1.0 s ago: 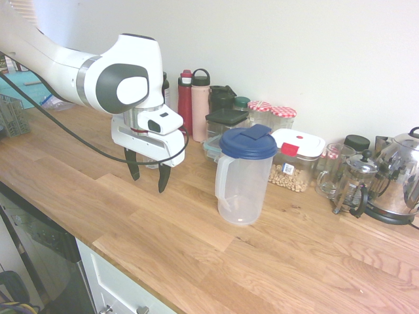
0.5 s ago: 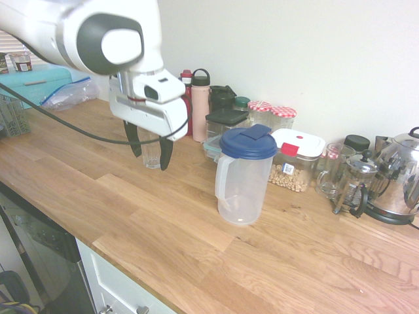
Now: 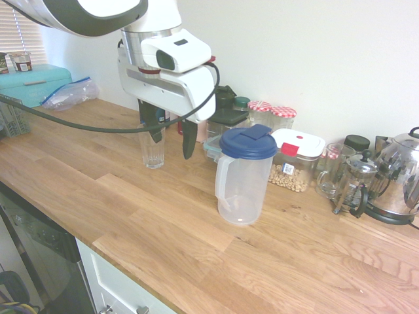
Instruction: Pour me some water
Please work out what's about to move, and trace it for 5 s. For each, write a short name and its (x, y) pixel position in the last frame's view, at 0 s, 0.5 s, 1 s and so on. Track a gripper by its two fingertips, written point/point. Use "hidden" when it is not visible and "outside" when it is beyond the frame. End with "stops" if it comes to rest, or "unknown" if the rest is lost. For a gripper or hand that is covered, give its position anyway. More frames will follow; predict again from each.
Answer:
clear plastic pitcher with blue lid: (245, 175) (245, 175) (245, 175) (245, 175) (243, 175) (237, 173) (188, 128) (153, 107) (153, 124) (162, 135) (170, 141)
gripper: (187, 153)/(160, 139) (221, 184)/(191, 166) (236, 181)/(206, 167) (235, 177)/(212, 167) (229, 173)/(218, 168) (225, 168)/(221, 166) (189, 113)/(184, 113) (155, 86)/(150, 86) (158, 100)/(154, 101) (164, 102)/(160, 104) (172, 108)/(169, 111)

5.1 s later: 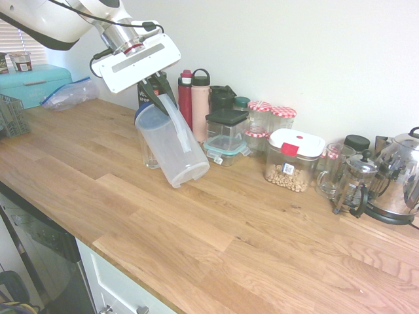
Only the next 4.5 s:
clear plastic pitcher with blue lid: (172, 142) (174, 136) (174, 136) (172, 130) (183, 133) (217, 157) (244, 146) (264, 161) (252, 171) (250, 173)
gripper: (173, 108)/(169, 110) (174, 99)/(170, 102) (173, 101)/(170, 103) (171, 95)/(168, 97) (179, 104)/(174, 106) (223, 140)/(218, 141) (242, 135)/(237, 134) (250, 165)/(246, 163) (235, 175)/(232, 173) (236, 176)/(232, 174)

